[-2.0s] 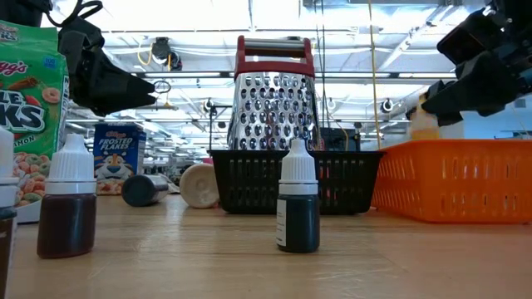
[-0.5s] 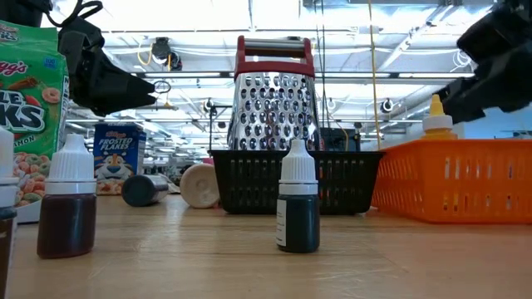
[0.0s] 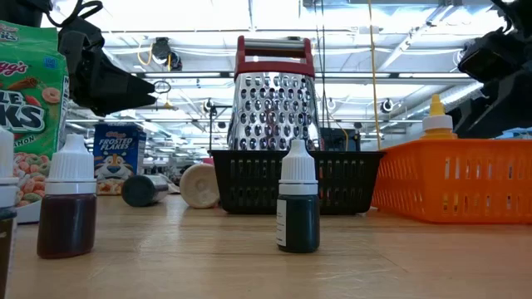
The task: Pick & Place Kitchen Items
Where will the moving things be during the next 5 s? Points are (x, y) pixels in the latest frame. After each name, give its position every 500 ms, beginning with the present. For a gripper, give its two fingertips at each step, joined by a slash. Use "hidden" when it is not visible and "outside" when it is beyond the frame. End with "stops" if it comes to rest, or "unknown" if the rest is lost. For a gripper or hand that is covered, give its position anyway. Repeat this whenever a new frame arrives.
robot's right gripper: (472, 131)/(457, 138) (486, 156)/(471, 162) (492, 175)/(477, 180) (484, 175)/(469, 181) (481, 184)/(467, 189) (476, 190)/(471, 191) (476, 190)/(471, 191) (463, 162)/(459, 163) (451, 124)/(447, 126) (426, 71)/(422, 75) (407, 69)/(403, 73)

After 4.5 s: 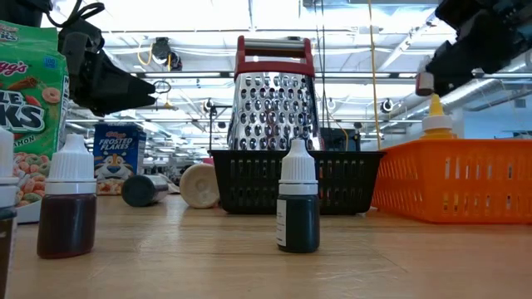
small red dropper bottle: (425, 77) (415, 79) (406, 82) (401, 83) hidden hidden hidden hidden hidden hidden hidden
robot's right gripper: (426, 71)/(422, 75) (407, 69)/(403, 73) (402, 77)/(397, 81) (404, 75)/(394, 83) (403, 67)/(392, 76) outside/(498, 6) outside outside outside outside outside

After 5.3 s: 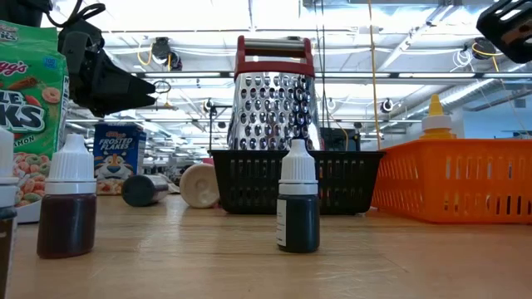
small brown dropper bottle: hidden hidden hidden hidden hidden hidden hidden hidden hidden (487, 51) (462, 64)
robot's right gripper: outside outside outside outside outside outside outside outside outside outside/(518, 12) (433, 59)/(428, 63)

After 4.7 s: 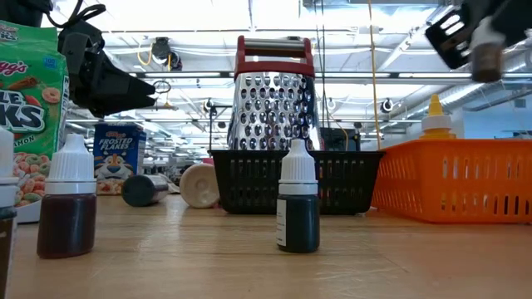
small brown dropper bottle: (487, 51) (445, 73) (403, 94) hidden hidden hidden hidden hidden hidden hidden hidden
robot's left gripper: (156, 100)/(156, 90) (156, 100)/(156, 90) (156, 100)/(156, 90) (156, 100)/(156, 90) (156, 109)/(159, 88) (164, 100)/(178, 74) (144, 133)/(173, 113) (139, 154)/(172, 137) (136, 175)/(170, 162) (139, 194)/(174, 183) (135, 206)/(171, 197)
robot's right gripper: (485, 34)/(476, 39) (412, 70)/(407, 73) (389, 90)/(386, 92) (384, 92)/(378, 96) (384, 92)/(378, 96) (384, 92)/(378, 96) (385, 92)/(378, 96) stops

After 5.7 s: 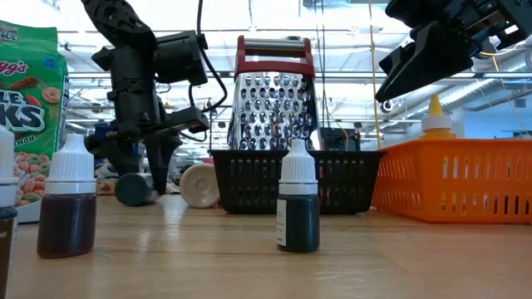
large dark bottle with white label: (139, 189) (149, 166) (170, 90) (199, 42) (224, 10) (255, 5) (265, 4) (270, 3) (276, 6) (277, 9) (275, 12)
robot's left gripper: (141, 205)/(158, 201) (157, 178)/(171, 172) (183, 102)/(192, 90) (216, 41)/(219, 27) (236, 3)/outside outside (280, 5)/outside outside outside outside outside
robot's right gripper: (387, 96)/(380, 99) (387, 96)/(380, 99) (386, 96)/(380, 99) (383, 96)/(377, 99) (381, 96)/(375, 99) (375, 95)/(371, 98) (341, 34)/(338, 39) outside outside outside outside

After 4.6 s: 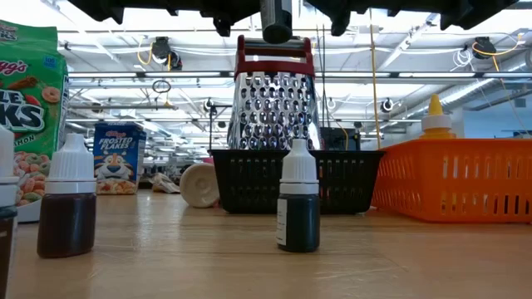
large dark bottle with white label: (277, 9) (275, 12) (275, 13) (274, 14) (282, 17) (301, 25) (320, 33) (361, 60) (393, 97) (392, 112) (391, 115)
robot's left gripper: outside outside (284, 2)/outside (284, 4)/outside (283, 6)/outside (281, 14)/outside (273, 5)/outside stops
robot's right gripper: outside outside outside outside outside outside outside (344, 23)/(341, 31) (375, 65)/(372, 72) (374, 83)/(371, 89) (375, 82)/(369, 89)

